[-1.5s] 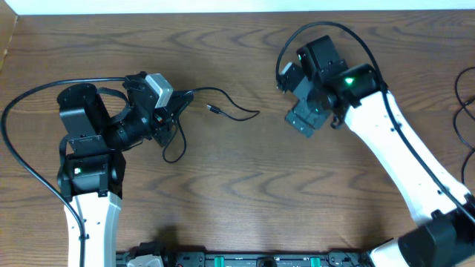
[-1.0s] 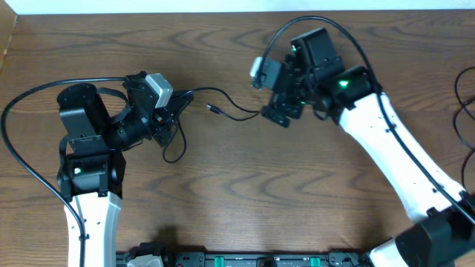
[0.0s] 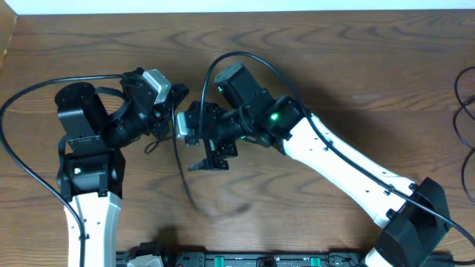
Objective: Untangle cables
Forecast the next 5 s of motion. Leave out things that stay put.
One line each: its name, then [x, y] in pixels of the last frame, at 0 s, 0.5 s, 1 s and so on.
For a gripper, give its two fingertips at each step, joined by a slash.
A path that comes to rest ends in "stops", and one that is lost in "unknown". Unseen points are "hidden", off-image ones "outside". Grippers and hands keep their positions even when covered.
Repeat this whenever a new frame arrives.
black USB cable: [186, 166] [195, 167] [205, 167] [213, 168] [213, 168] [213, 168] [212, 168] [213, 166] hidden hidden [451, 93]
robot's left gripper: [185, 87]/[186, 88] [172, 81]/[173, 82] [161, 92]/[180, 98] [91, 98]/[103, 94] [73, 116]/[84, 110] [74, 115]/[86, 109] [79, 114]/[90, 108] [80, 113]/[91, 108] [81, 113]/[92, 108] [83, 113]/[95, 108] [84, 115]/[95, 110]
robot's right gripper: [190, 168]/[182, 127] [205, 144]/[209, 104] [232, 110]/[253, 77] [221, 126]/[237, 92] [211, 172]/[218, 140] [203, 196]/[205, 163] [206, 190]/[208, 175] [230, 126]/[230, 126] outside outside outside

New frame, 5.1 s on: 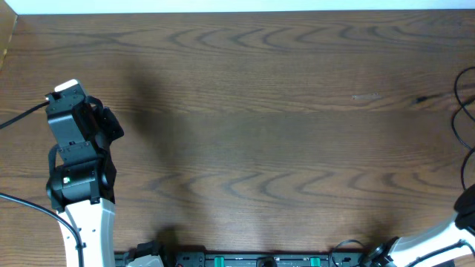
black USB cable: [451, 93] [442, 99] [437, 103] stops
robot's left gripper: [84, 115]/[95, 110] [91, 113]/[102, 108] [109, 120]/[122, 116] [137, 122]/[147, 121] [120, 158]/[132, 157] [117, 169]/[130, 167] stops
robot's right gripper: outside outside [468, 52]/outside [323, 55]/[351, 55] [253, 88]/[281, 74] [293, 87]/[331, 68] [349, 133]/[385, 128] [335, 135]/[376, 137] [357, 111]/[388, 120] [384, 105]/[385, 106] [393, 104]/[393, 104]

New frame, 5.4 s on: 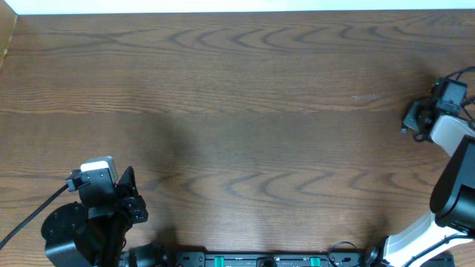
black USB cable: [437, 103] [437, 103] [437, 103] [437, 103] [456, 145] [462, 165] [463, 166] hidden [464, 167] stops
robot's left gripper: [118, 170]/[131, 168] [118, 170]/[131, 168] [118, 170]/[131, 169] [119, 173]/[132, 171] [118, 173]/[133, 171] [118, 173]/[133, 171] [118, 173]/[133, 171] [112, 174]/[139, 170] stops
robot's right gripper: [423, 119]/[423, 119] [424, 113]/[424, 113] [401, 91]/[401, 91] [403, 103]/[403, 103] [452, 128]/[452, 128] [452, 123]/[468, 138] [380, 87]/[403, 102] [367, 88]/[401, 97] [393, 142]/[451, 135] [396, 182]/[458, 178] [380, 230]/[450, 216]

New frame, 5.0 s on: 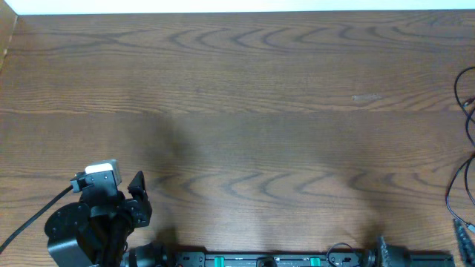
robot's left gripper: [114, 177]/[141, 173] [113, 176]/[140, 172] [113, 175]/[140, 172] [113, 175]/[140, 172] [132, 164]/[157, 164] [159, 169]/[181, 167] [148, 160]/[182, 156] [143, 150]/[179, 150] [158, 137]/[193, 148] [155, 138]/[194, 150] [146, 145]/[186, 151]
robot's right gripper: [380, 230]/[450, 216] [381, 154]/[444, 142] [367, 143]/[410, 136] [361, 147]/[398, 149] stops

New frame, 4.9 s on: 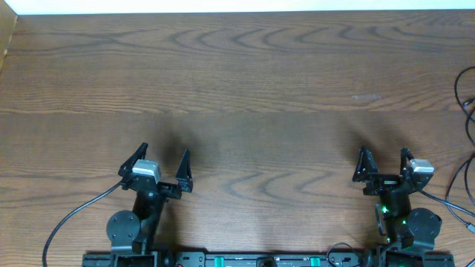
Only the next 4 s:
robot's left gripper: [147, 145]/[187, 152] [143, 149]/[182, 152] [137, 151]/[176, 151] stops

